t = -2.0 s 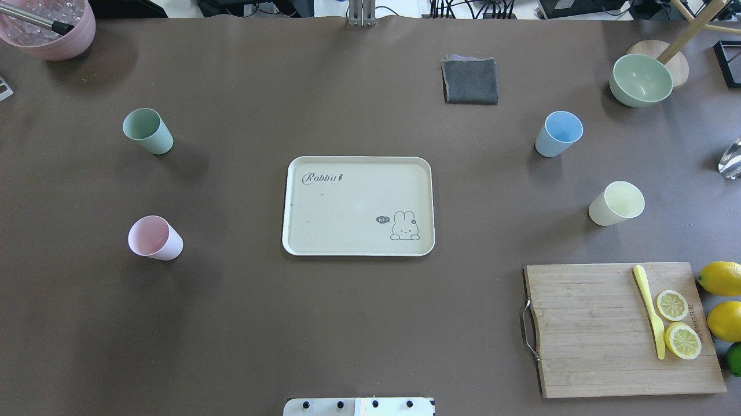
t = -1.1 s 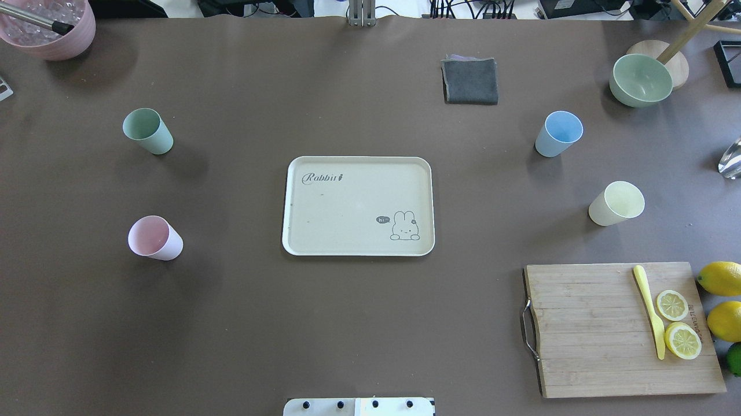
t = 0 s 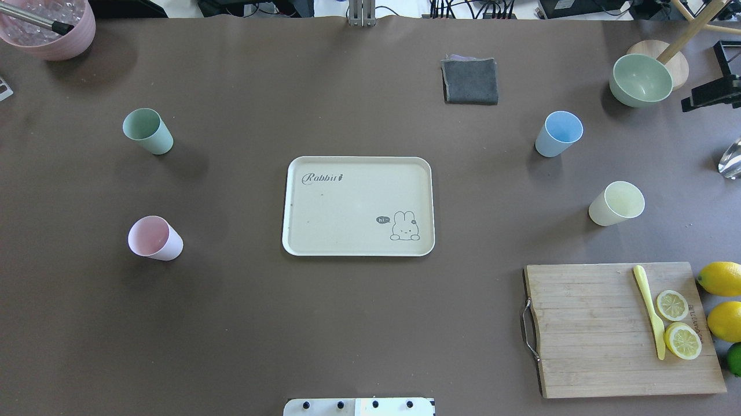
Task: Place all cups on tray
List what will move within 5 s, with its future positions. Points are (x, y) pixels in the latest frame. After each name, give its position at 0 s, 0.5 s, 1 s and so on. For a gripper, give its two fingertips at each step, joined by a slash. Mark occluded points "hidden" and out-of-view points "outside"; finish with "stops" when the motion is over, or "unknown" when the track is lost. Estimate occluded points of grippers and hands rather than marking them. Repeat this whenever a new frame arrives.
green cup: (148, 131) (148, 131) (148, 131) (148, 131) (152, 131) (183, 121) (250, 133) (290, 163) (301, 170) stops
robot's left gripper: outside outside/(40, 87) (76, 110)/(114, 109) (105, 124)/(136, 125) (133, 135)/(137, 135) (159, 116)/(160, 116) (232, 136)/(234, 135) (280, 170)/(281, 169) (283, 169)/(291, 168) (208, 120)/(249, 114) (152, 107)/(196, 104)
robot's right gripper: (685, 107)/(731, 104) (609, 111)/(655, 111) (582, 121)/(627, 122) (579, 123)/(624, 124) (579, 125)/(624, 125) (585, 126)/(630, 124) (607, 120)/(650, 116) (610, 119)/(652, 115) (615, 118)/(656, 114) (648, 142)/(689, 138) (650, 175)/(690, 171)

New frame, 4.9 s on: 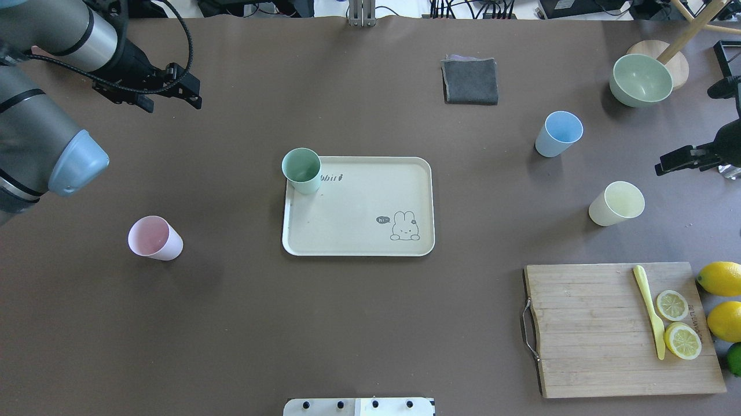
pale yellow cup: (617, 203) (617, 203) (617, 203) (605, 201) (539, 183) (476, 186) (423, 210) (411, 222) stops
pink cup: (155, 238) (155, 238) (155, 238) (155, 238) (155, 238) (155, 238) (155, 238) (155, 238) (155, 238) (155, 238) (170, 233)
robot's left gripper: (155, 107)/(199, 104) (149, 106)/(193, 104) (149, 106)/(193, 104) (149, 107)/(193, 105) (132, 109)/(177, 106) (87, 114)/(132, 114) (79, 115)/(124, 115) (61, 130)/(107, 130) (50, 178)/(97, 177) (92, 217)/(138, 215) (112, 235)/(151, 235)
robot's right gripper: (657, 170)/(698, 165) (632, 188)/(671, 184) (625, 200)/(653, 196) (626, 200)/(628, 199) (563, 181)/(564, 181) (470, 193)/(471, 194) (427, 219)/(429, 220) (423, 204)/(444, 208) (464, 138)/(511, 144) (528, 88)/(576, 90) (562, 83)/(609, 81)

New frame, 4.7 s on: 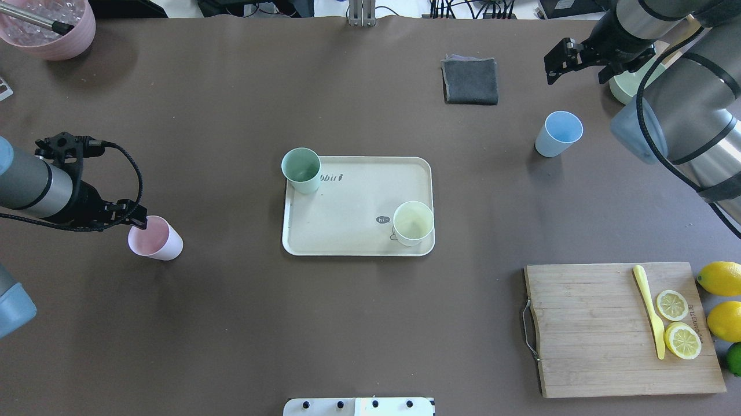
pink cup: (155, 238) (185, 228) (214, 218) (260, 214) (310, 218) stops
blue cup: (559, 134) (559, 134) (559, 134) (559, 134) (559, 134) (559, 134) (546, 133) (502, 136) (434, 150) (403, 166) (402, 166)
robot's left gripper: (101, 225)/(144, 223) (126, 243)/(154, 244) (160, 235)/(161, 235) (254, 216)/(255, 215) (294, 221)/(298, 220) (275, 199)/(306, 193) (187, 139)/(237, 132) (121, 126)/(172, 126) (47, 121)/(98, 128) (19, 116)/(70, 124) outside
robot's right gripper: (549, 81)/(596, 81) (569, 89)/(615, 86) (570, 95)/(613, 91) (570, 100)/(611, 96) (561, 113)/(602, 108) (563, 128)/(600, 124) (557, 140)/(567, 139) (515, 134)/(517, 134) (444, 154)/(446, 154) (413, 170)/(421, 171) (407, 153)/(442, 158)

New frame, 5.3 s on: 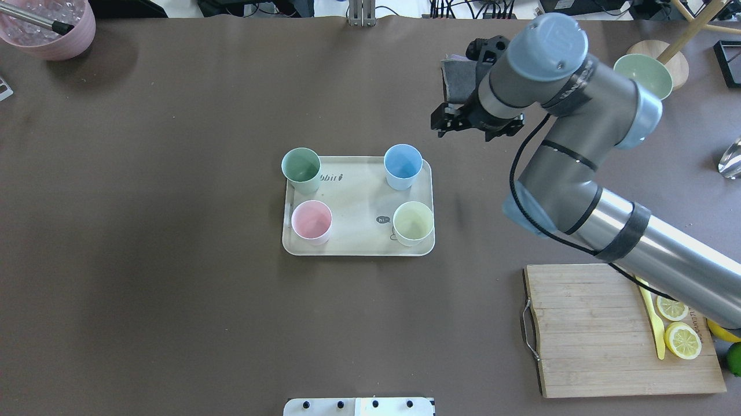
robot's right gripper: (438, 133)/(481, 137) (532, 96)/(576, 95) (694, 98)/(737, 89) outside outside outside outside outside stops

